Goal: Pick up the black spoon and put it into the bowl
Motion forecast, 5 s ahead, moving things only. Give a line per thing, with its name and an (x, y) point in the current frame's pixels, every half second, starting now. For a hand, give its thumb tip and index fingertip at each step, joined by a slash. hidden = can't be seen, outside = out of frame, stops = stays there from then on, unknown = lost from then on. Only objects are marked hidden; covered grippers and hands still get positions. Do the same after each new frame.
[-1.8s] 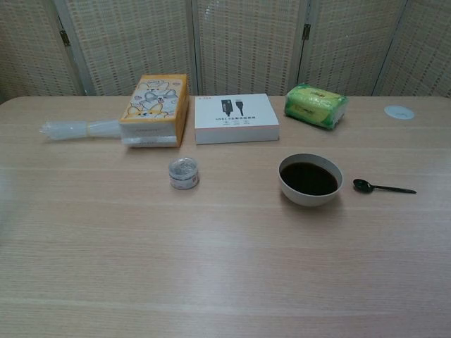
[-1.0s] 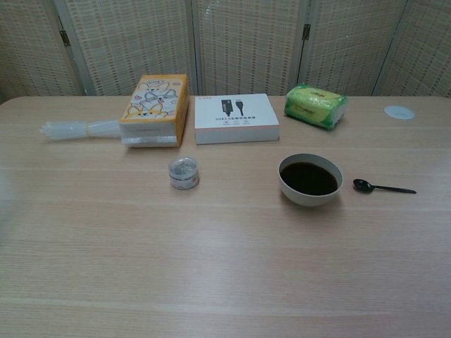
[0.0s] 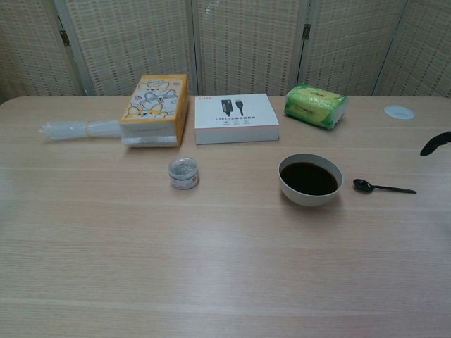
black plastic spoon: (381, 187) (381, 187) (381, 187) (371, 180) (374, 181) (377, 181) (370, 188) (369, 189) (371, 191) (370, 196) (375, 195)
right robot hand: (450, 161)/(422, 154) (424, 171)/(390, 170) (388, 178)/(359, 182) (391, 189)/(361, 189) (404, 191)/(374, 191) (410, 196)/(381, 193) (414, 199)/(384, 196) (419, 198)/(388, 197) (423, 194)/(392, 195) (423, 189)/(391, 192) (425, 195)/(395, 194)

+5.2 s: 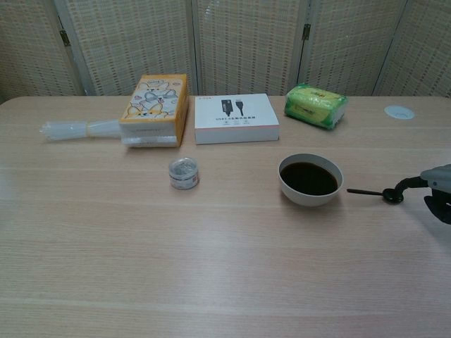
black plastic spoon: (378, 194) (385, 206) (385, 206) (385, 206) (385, 206) (385, 206) (385, 206) (385, 206) (385, 206) (388, 207) (389, 209)
right robot hand: (426, 198)/(396, 194) (424, 186)/(392, 186) (412, 163)/(373, 163) (409, 183)/(368, 174) (406, 227)/(367, 173) (403, 211)/(384, 196) (394, 219)/(372, 201) (388, 221)/(373, 207) (384, 223)/(374, 213) (382, 223)/(376, 217) (378, 218)/(375, 216)

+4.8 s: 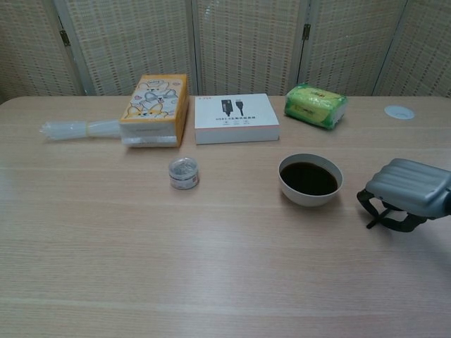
black plastic spoon: (390, 209) (387, 208) (376, 182) (352, 153) (308, 155) (296, 165) (310, 173) (303, 173) (304, 174) (309, 176) (302, 176)
right robot hand: (379, 220)/(376, 217) (377, 216)/(374, 215) (364, 185)/(359, 184) (337, 148)/(331, 147) (299, 146)/(294, 146) (287, 154)/(282, 153) (302, 162)/(297, 161) (293, 163)/(288, 162) (292, 165)/(288, 164) (297, 167)/(293, 165) (290, 168)/(286, 166)

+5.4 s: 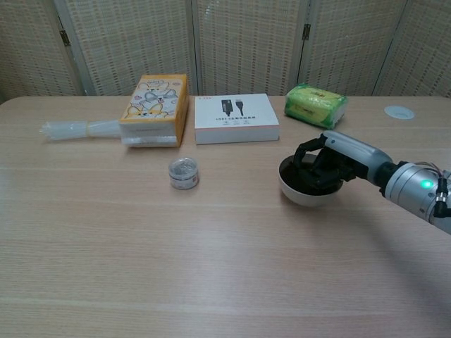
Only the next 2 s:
black plastic spoon: (313, 180) (298, 172) (300, 177) stops
right robot hand: (301, 172)/(297, 170) (287, 164)/(282, 163) (292, 177)/(284, 163) (325, 172)/(311, 126) outside

